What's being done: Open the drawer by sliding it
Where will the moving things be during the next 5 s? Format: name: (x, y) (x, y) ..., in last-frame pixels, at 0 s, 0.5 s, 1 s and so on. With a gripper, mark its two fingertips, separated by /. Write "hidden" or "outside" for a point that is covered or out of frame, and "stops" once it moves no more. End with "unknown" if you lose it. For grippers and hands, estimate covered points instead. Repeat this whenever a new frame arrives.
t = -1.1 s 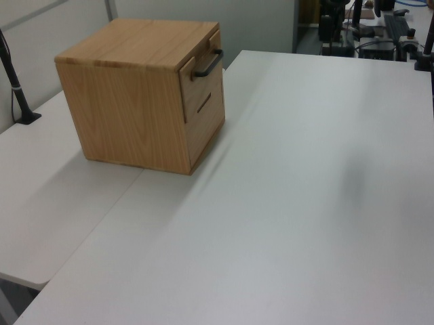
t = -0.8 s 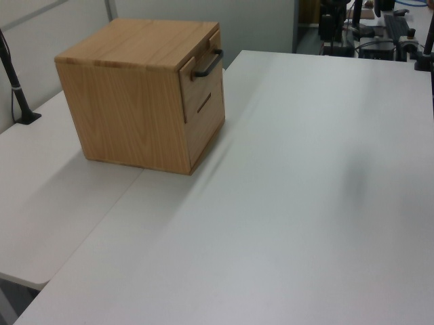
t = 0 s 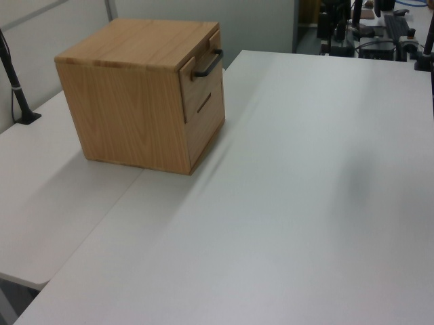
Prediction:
gripper: (339, 40)/(327, 53) (332, 46)/(305, 53) (307, 51)/(275, 47) (270, 60)/(242, 45) (237, 66)/(218, 49) (220, 76)/(209, 64) (214, 70)/(211, 67) (214, 70)/(211, 66) (219, 64)/(211, 54) (217, 63)/(214, 58) (218, 63)/(214, 58)

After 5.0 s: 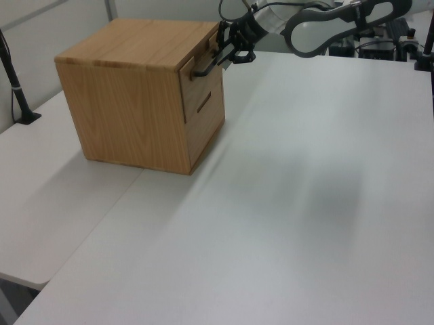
wooden drawer with black handle: (153, 72) (153, 72) (154, 73) (160, 73) (199, 76) (220, 78) stops
gripper: (218, 63)/(213, 58) (219, 66)/(212, 58) (216, 65)/(213, 61) (224, 65)/(221, 61) (269, 68)/(265, 64) (290, 68)/(286, 66) (301, 56)/(284, 44) (328, 27)/(301, 17) (340, 28)/(313, 28) (349, 31)/(331, 39) (340, 41)/(329, 54)

